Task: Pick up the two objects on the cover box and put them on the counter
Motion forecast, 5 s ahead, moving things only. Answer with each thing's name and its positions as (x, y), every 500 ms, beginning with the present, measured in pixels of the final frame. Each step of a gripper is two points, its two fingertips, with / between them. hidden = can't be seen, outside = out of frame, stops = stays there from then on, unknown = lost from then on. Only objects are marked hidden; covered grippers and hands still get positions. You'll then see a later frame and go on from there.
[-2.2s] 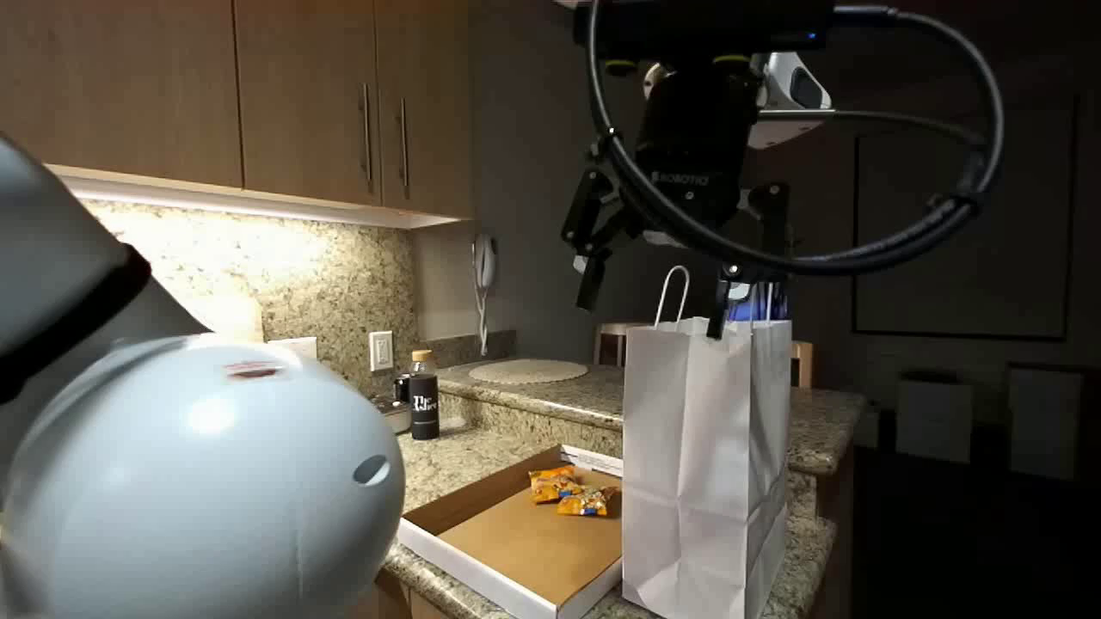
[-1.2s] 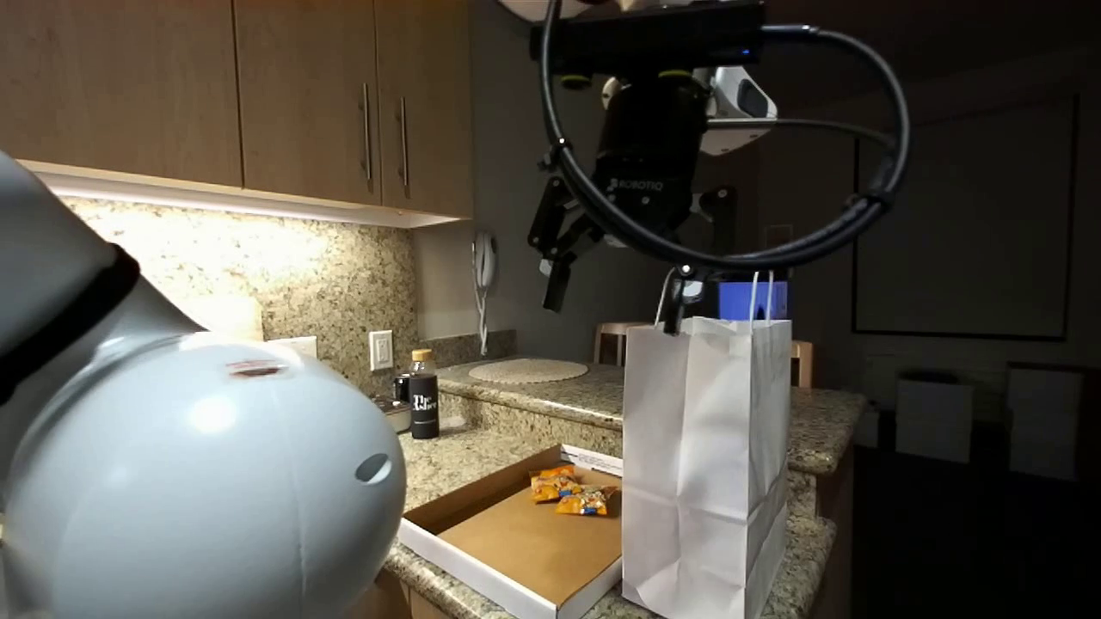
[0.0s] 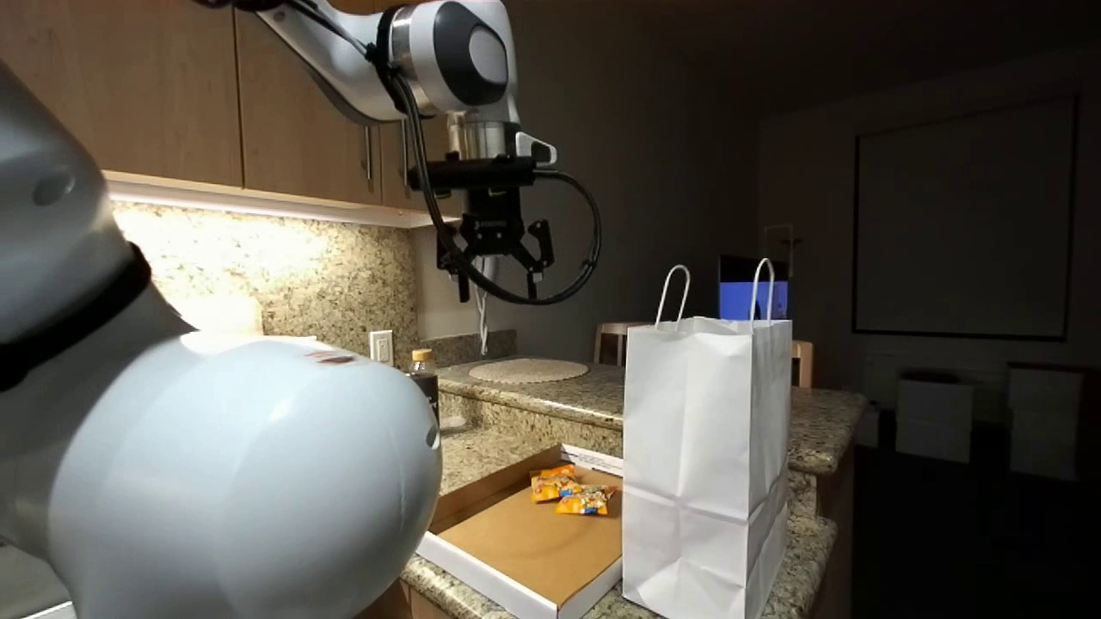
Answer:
gripper: (531, 300)/(470, 301) (535, 313)/(475, 314) (499, 351)/(440, 352) (514, 402)/(462, 403) (512, 432)/(464, 423) (513, 432)/(465, 423) (536, 424)/(498, 414) (561, 444)/(531, 432) (568, 459)/(542, 445) (576, 469)/(554, 454) (568, 475)/(546, 462)

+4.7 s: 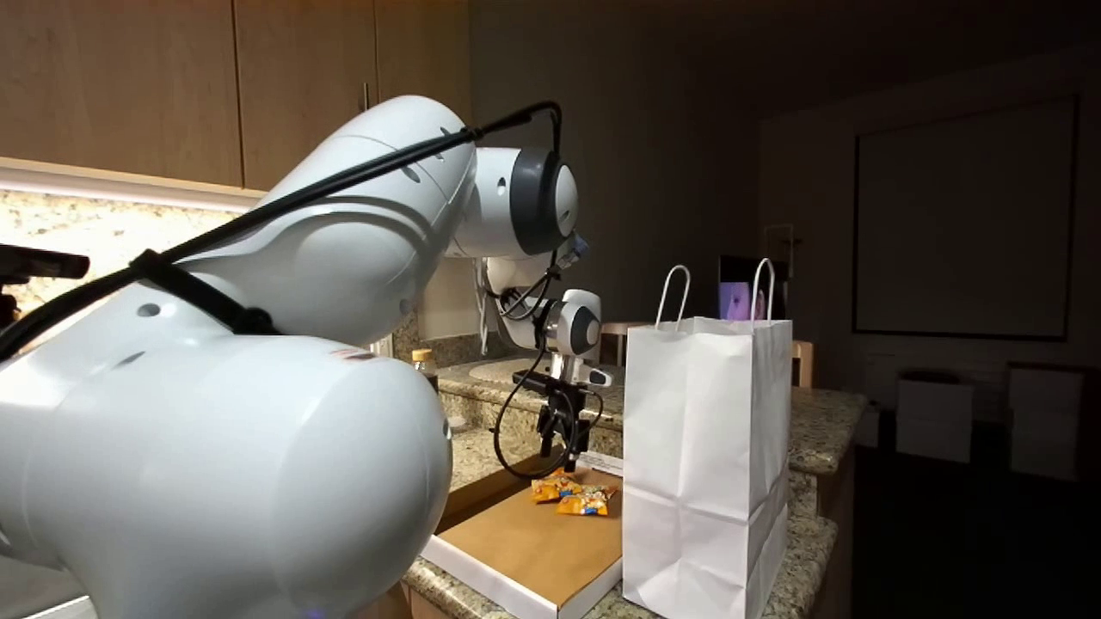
gripper: (570, 471)/(547, 457) (573, 478)/(551, 465) (570, 481)/(554, 472) (568, 480)/(563, 475) (573, 479)/(573, 478) (565, 470)/(564, 469) (551, 449)/(550, 448) (536, 438)/(535, 437) (531, 471)/(516, 459) (536, 479)/(505, 464) (552, 477)/(520, 465)

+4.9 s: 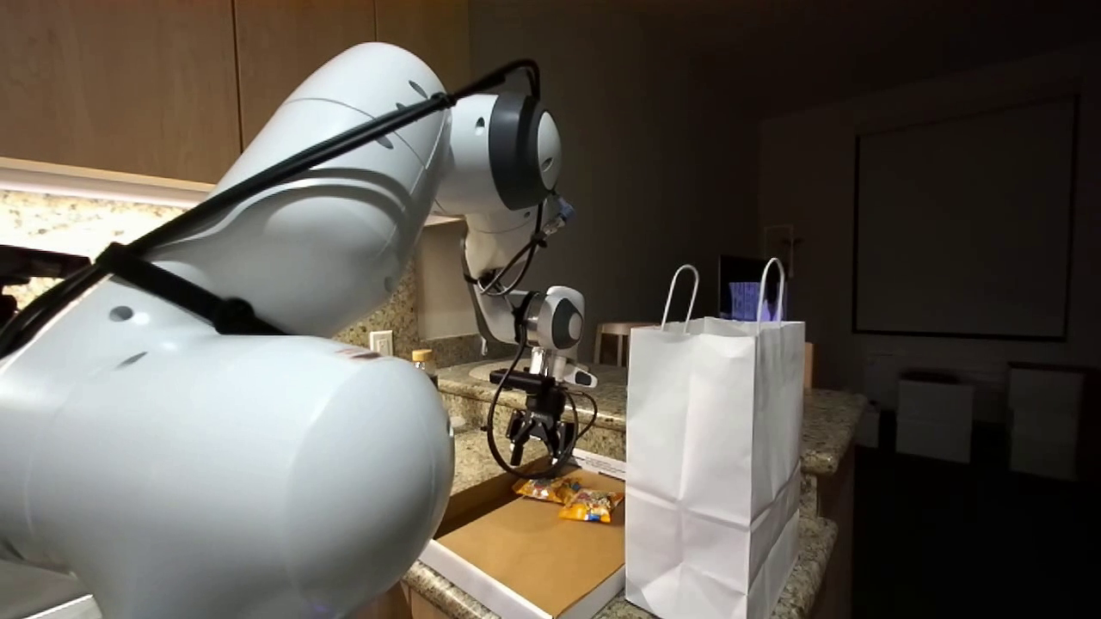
orange snack packet: (544, 487) (544, 488) (546, 488) (565, 490) (573, 491) (575, 492) (575, 492) (575, 492) (578, 493) (580, 493) (588, 493)
orange snack packet: (590, 506) (590, 506) (591, 507) (599, 510) (602, 512) (602, 512) (602, 512) (602, 512) (605, 513) (608, 514) (615, 514)
gripper: (550, 477)/(518, 466) (560, 482)/(527, 472) (564, 497)/(532, 489) (576, 499)/(545, 491) (597, 496)/(567, 486) (577, 489)/(547, 479) (563, 484)/(533, 477) (557, 489)/(536, 488) (562, 484)/(532, 484) (574, 479)/(545, 483) (587, 477)/(559, 482)

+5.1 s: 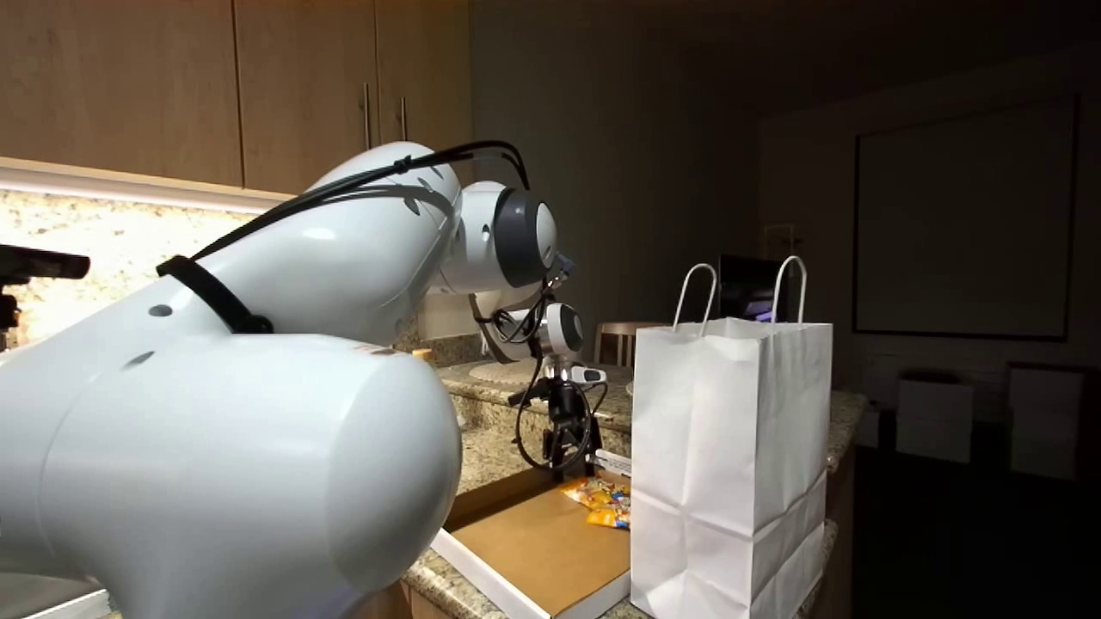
orange snack packet: (590, 493) (590, 492) (587, 492) (583, 493) (579, 494) (578, 499) (577, 501) (574, 500) stops
white paper bag: (729, 469) (729, 469) (731, 471) (733, 472) (736, 474) (747, 481) stops
gripper: (590, 476)/(562, 481) (601, 470)/(574, 473) (618, 474)/(594, 473) (617, 486)/(593, 482) (610, 493)/(595, 489) (603, 491)/(601, 491) (607, 493)/(601, 491) (605, 488)/(588, 482) (596, 486)/(576, 478) (588, 491)/(578, 486) (587, 492)/(587, 491)

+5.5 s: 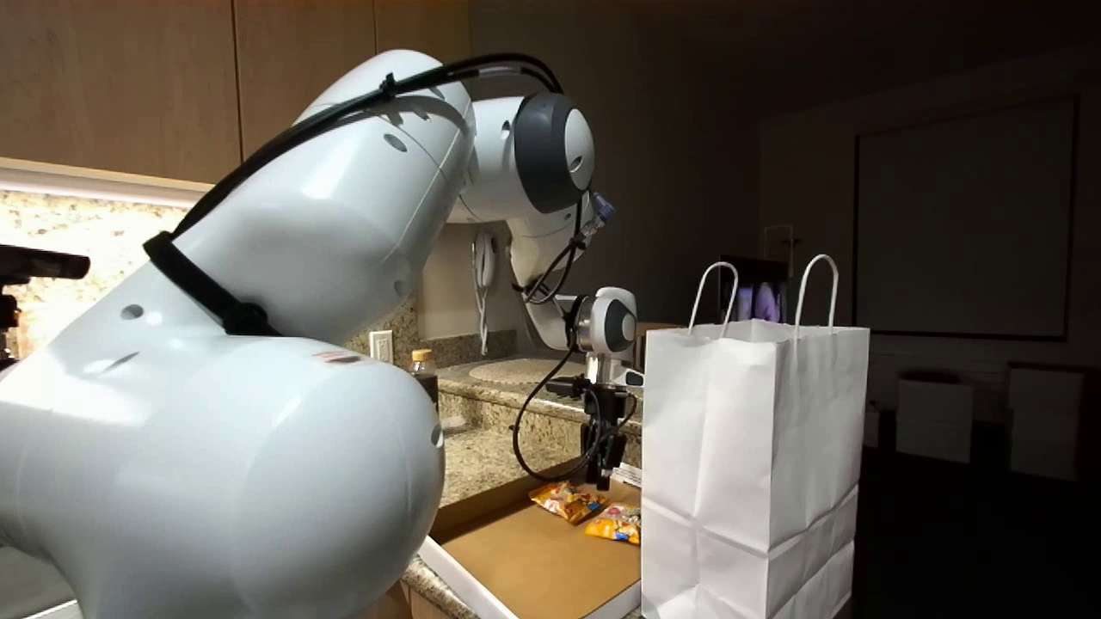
gripper: (603, 489)/(593, 484) (604, 511)/(587, 499) (602, 523)/(586, 507) (599, 519)/(584, 503) (604, 507)/(590, 492) (597, 509)/(584, 495) (601, 503)/(593, 485) (619, 502)/(626, 483) (627, 508)/(643, 499) stops

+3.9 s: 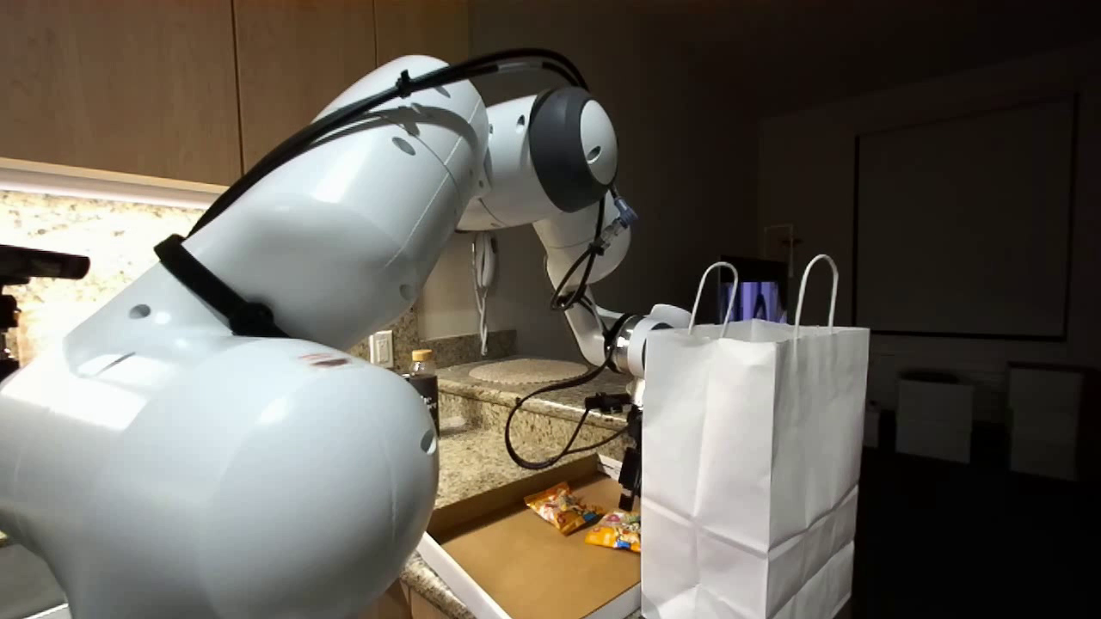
white paper bag: (752, 483) (752, 483) (753, 483) (754, 483) (754, 483) (755, 483) (771, 485) (787, 486) hidden hidden hidden
gripper: (627, 509)/(642, 498) (626, 507)/(643, 500) (623, 510)/(639, 493) (622, 514)/(638, 491) (615, 519)/(628, 495) (611, 501)/(623, 471) (607, 524)/(625, 494) (628, 540)/(653, 510) (623, 541)/(650, 513) stops

